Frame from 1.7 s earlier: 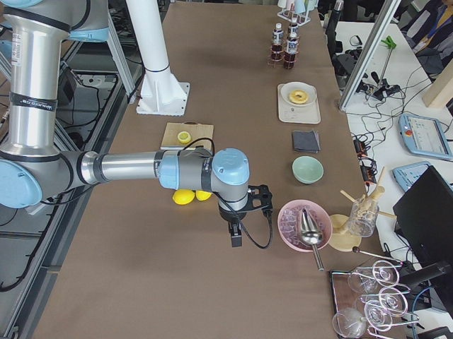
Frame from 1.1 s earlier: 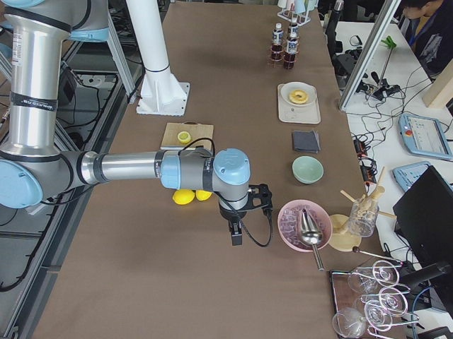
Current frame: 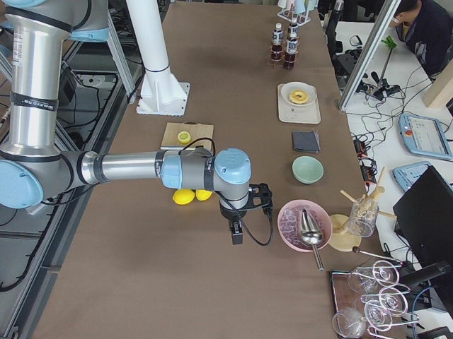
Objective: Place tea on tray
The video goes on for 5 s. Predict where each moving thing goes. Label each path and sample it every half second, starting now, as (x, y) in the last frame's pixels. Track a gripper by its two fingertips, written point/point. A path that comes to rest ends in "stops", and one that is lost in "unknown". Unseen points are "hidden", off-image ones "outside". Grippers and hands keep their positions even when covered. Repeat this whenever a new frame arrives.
tea bottle with white cap: (277, 43) (277, 43) (277, 43) (277, 43) (277, 43) (277, 43) (277, 43) (275, 41) (274, 38) (272, 35) (259, 57)
robot's left gripper: outside outside outside/(272, 6) (277, 17)/(274, 24) (280, 25)/(277, 31) (279, 28)/(278, 31) (279, 27)/(278, 30) (282, 13)/(281, 16) (285, 1)/(285, 3) (276, 15)/(276, 17) (258, 44)/(258, 46)
robot's right gripper: (232, 215)/(236, 240) (233, 214)/(237, 240) (234, 213)/(239, 238) (237, 215)/(242, 240) (237, 213)/(242, 238) (236, 214)/(241, 238) (237, 212)/(241, 237) (237, 210)/(242, 234) (239, 208)/(245, 232) (242, 204)/(248, 228) (242, 203)/(248, 227)

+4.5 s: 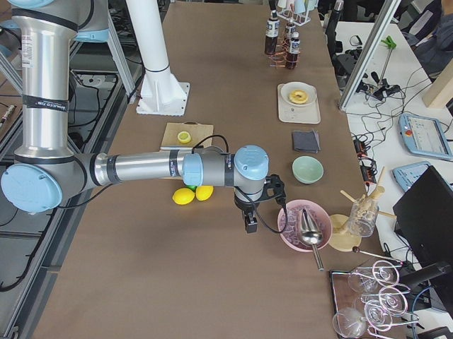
tea bottle with white cap: (272, 35) (258, 57) (249, 73) (244, 78) (239, 83) stops
robot's left gripper: (276, 16)/(275, 18) (258, 45)/(257, 47) (250, 59)/(248, 63) (243, 66)/(242, 69) (240, 68)/(239, 72) (239, 69)/(238, 72) (239, 69)/(237, 73) (239, 67)/(237, 73) (243, 59)/(240, 68) (256, 39)/(251, 47) (263, 22)/(258, 30)
robot's right gripper: (242, 204)/(249, 228) (242, 203)/(248, 227) (241, 202)/(246, 227) (240, 203)/(245, 228) (239, 204)/(244, 228) (239, 204)/(244, 229) (239, 204)/(244, 229) (239, 204)/(244, 229) (248, 192)/(253, 215) (261, 152)/(265, 171) (257, 104)/(258, 119)

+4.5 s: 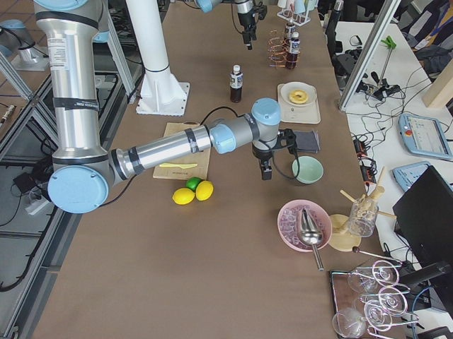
tea bottle with white cap: (236, 85) (236, 85) (236, 85) (236, 85) (236, 85) (236, 85) (236, 85) (244, 82) (267, 84) (297, 92) (304, 98)
robot's left gripper: (256, 38)/(252, 46) (263, 22)/(258, 30) (266, 11)/(261, 19) (266, 9)/(260, 16) (263, 7)/(257, 13) (262, 7)/(256, 13) (262, 7)/(256, 13) (261, 2)/(255, 8) outside/(249, 1) outside outside
robot's right gripper: (261, 150)/(266, 169) (257, 102)/(258, 118) (247, 72)/(245, 85) (239, 63)/(237, 74) (236, 63)/(234, 73) (239, 68)/(238, 74) (239, 69)/(239, 73) (248, 64)/(248, 68) (278, 67)/(277, 71) (306, 76)/(306, 79) (311, 83)/(311, 87)

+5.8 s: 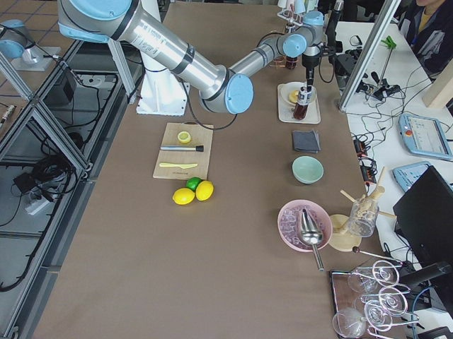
robot's right gripper: (309, 86)/(309, 90) (307, 86)/(308, 91) (309, 73)/(310, 85) (302, 79)/(303, 93) (277, 136)/(284, 153) (257, 190)/(267, 213) (252, 234)/(263, 261) (250, 243)/(261, 271) (254, 237)/(264, 265) (257, 232)/(267, 259) (258, 230)/(267, 257)

